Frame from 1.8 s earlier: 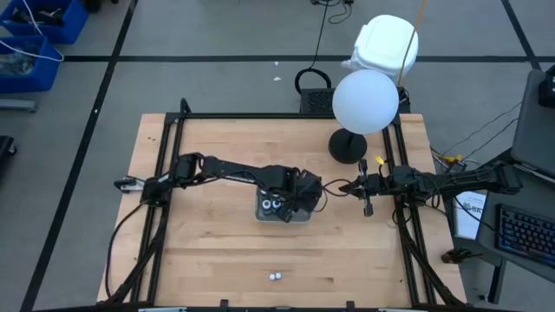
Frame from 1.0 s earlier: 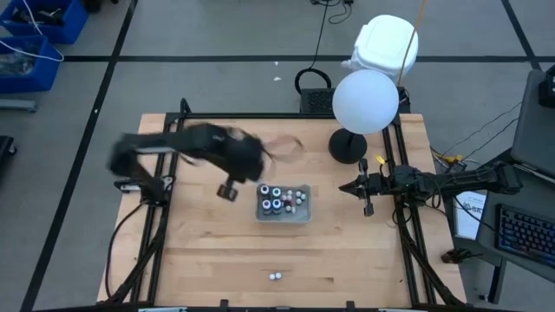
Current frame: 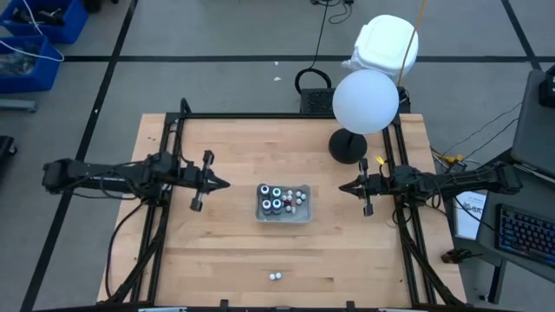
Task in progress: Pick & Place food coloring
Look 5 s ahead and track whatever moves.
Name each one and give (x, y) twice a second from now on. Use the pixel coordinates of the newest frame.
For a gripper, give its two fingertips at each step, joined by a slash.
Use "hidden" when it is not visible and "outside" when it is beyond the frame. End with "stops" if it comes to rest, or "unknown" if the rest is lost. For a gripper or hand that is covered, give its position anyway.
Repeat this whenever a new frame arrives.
robot's left gripper: (230, 186)/(230, 186) (232, 185)/(232, 185) (230, 181)/(230, 181) (230, 170)/(230, 171) (231, 169)/(231, 171) (231, 173)/(231, 175) (230, 169)/(231, 171) stops
robot's right gripper: (338, 188)/(338, 188) (337, 192)/(337, 192) (337, 192)/(337, 192) (326, 194)/(326, 194) (297, 222)/(297, 222) (272, 258)/(272, 256) (276, 279)/(275, 267) (276, 283)/(275, 272) (278, 279)/(278, 268) (278, 281)/(277, 273) (278, 279)/(277, 276)

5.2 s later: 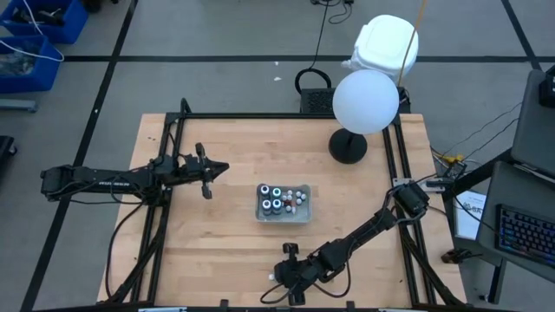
small white-capped food coloring bottle: hidden hidden (296, 232) (304, 205) (307, 190) (306, 189) hidden hidden hidden hidden hidden
robot's right gripper: (277, 278)/(277, 276) (285, 267)/(285, 264) (295, 233)/(295, 230) (304, 205)/(304, 203) (305, 189)/(305, 187) (305, 184)/(305, 181) (299, 191)/(299, 188) (293, 198)/(293, 196) stops

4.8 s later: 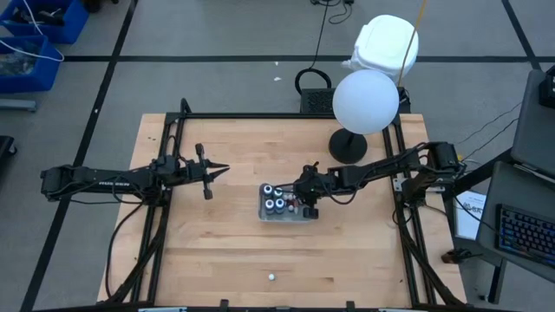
robot's left gripper: (230, 166)/(230, 168) (230, 166)/(230, 168) (230, 166)/(231, 168) (230, 166)/(230, 168) (230, 166)/(230, 168) (230, 165)/(230, 167) (230, 167)/(231, 169) (233, 172)/(233, 174) (259, 193)/(259, 196) (290, 229)/(289, 231) (291, 260)/(290, 262)
robot's right gripper: (296, 197)/(296, 194) (296, 197)/(296, 194) (296, 197)/(296, 192) (312, 192)/(312, 192) (340, 194)/(340, 194) stops

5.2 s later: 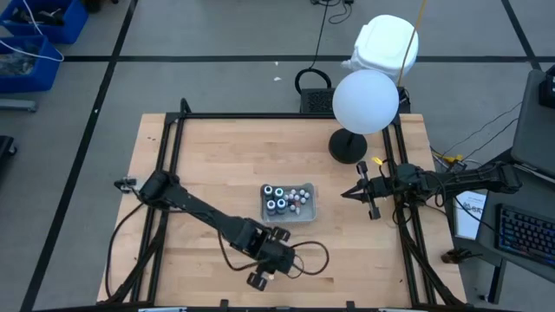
small white-capped food coloring bottle: (271, 277) hidden hidden hidden hidden hidden hidden hidden hidden (245, 218) (248, 210)
robot's left gripper: (282, 265)/(280, 267) (279, 271)/(273, 281) (282, 276)/(275, 288) (280, 277)/(274, 288) (276, 273)/(271, 285) (276, 274)/(270, 285) (274, 278)/(272, 282) (278, 263)/(276, 268) (268, 239)/(266, 243) (255, 222)/(254, 227) (245, 210)/(244, 215)

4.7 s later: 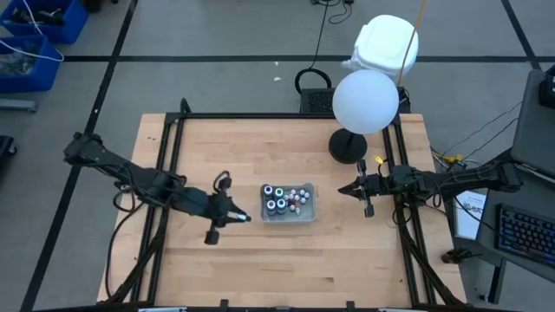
small white-capped food coloring bottle: (245, 218) (250, 205) (257, 190) (264, 179) hidden hidden hidden hidden hidden hidden hidden
robot's left gripper: (249, 216)/(248, 221) (249, 207)/(248, 212) (258, 180)/(258, 185) (278, 179)/(278, 183) (296, 185)/(295, 189) (313, 196)/(312, 200) (313, 203)/(312, 207) (312, 206)/(311, 210) stops

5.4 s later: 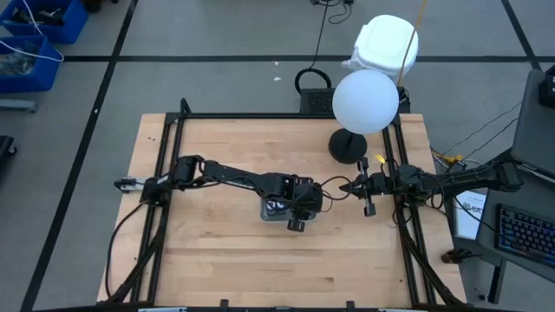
robot's left gripper: (312, 205)/(310, 213) (297, 190)/(295, 199) (238, 171)/(238, 172) (222, 178)/(222, 178) (214, 173)/(214, 173) (219, 179)/(219, 179) (219, 184)/(219, 184) (220, 189)/(220, 189) stops

